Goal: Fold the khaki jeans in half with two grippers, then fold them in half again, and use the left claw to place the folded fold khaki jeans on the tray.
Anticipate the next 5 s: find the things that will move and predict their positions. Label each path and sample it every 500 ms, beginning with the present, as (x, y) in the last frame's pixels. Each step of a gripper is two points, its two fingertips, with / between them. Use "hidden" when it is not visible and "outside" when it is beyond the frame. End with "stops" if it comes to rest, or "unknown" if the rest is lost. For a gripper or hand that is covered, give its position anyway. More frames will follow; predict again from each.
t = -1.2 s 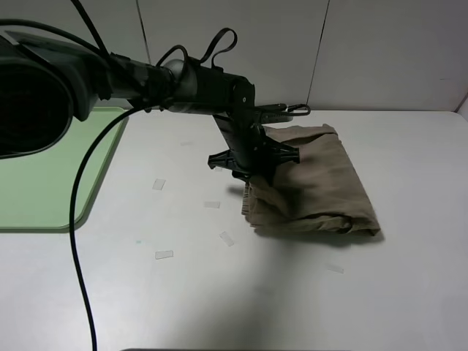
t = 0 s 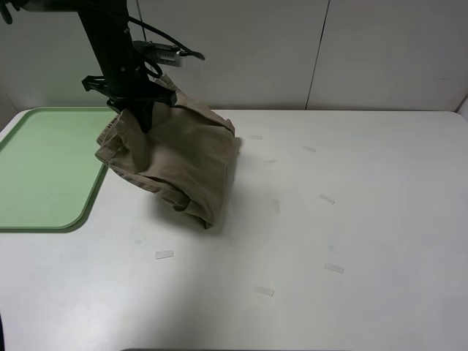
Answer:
folded khaki jeans: (174, 152) (123, 151) (77, 143) (54, 138) (49, 137) (35, 139) (37, 138) (40, 143) stops
left black gripper: (147, 132)/(139, 132) (96, 131)/(88, 130) (49, 128)/(41, 128) (22, 130)/(14, 130) (18, 129)/(11, 129) (4, 129)/(2, 131) (9, 127)/(0, 128) (23, 127)/(0, 128) (30, 126)/(0, 128) outside outside

